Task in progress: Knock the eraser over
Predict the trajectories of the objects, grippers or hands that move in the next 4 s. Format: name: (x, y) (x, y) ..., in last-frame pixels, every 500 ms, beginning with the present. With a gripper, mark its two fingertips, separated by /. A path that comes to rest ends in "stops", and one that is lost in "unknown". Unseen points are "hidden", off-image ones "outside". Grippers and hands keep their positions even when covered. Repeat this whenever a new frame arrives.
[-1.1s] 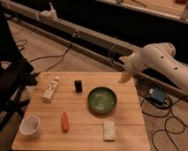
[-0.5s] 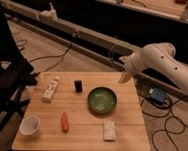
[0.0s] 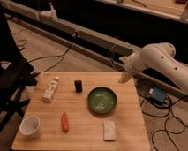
black eraser: (78, 86) (78, 86) (78, 86) (78, 86) (78, 86) (78, 86) (78, 86) (78, 86) (69, 89)
robot's right gripper: (120, 82)/(121, 62) (120, 80)/(121, 64) (120, 74)/(120, 70) (112, 74)/(112, 73) (98, 80)/(97, 79) (93, 81)/(93, 80) (91, 83)/(91, 82) (85, 86)/(85, 85) (76, 82)/(76, 81)

